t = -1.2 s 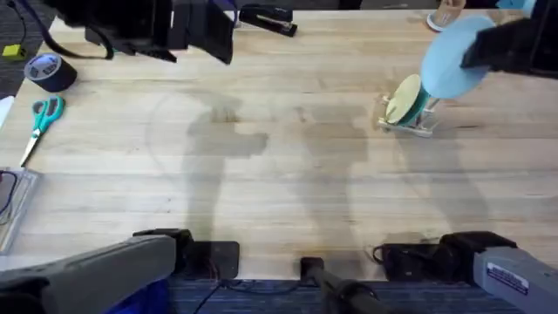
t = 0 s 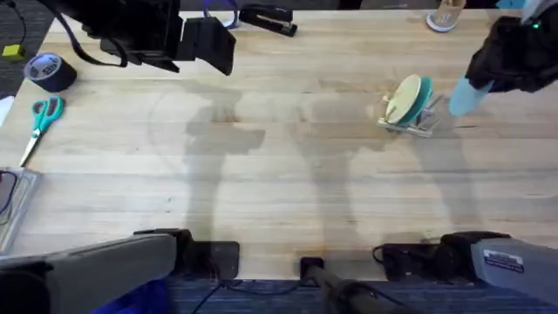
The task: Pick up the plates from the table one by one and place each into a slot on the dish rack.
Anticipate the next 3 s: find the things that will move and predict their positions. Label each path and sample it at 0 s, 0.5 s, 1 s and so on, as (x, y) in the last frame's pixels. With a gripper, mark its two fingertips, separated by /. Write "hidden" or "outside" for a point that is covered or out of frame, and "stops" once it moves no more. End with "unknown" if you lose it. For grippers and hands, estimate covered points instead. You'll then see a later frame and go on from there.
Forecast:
light blue plate: (472, 91) (446, 94) (435, 99) (430, 100) stops
robot's right gripper: (486, 84)/(486, 84) (458, 86)/(458, 86) (447, 88)/(447, 88) (439, 94)/(439, 94) (438, 94)/(441, 95) (436, 94)/(442, 95) (449, 77)/(457, 78)

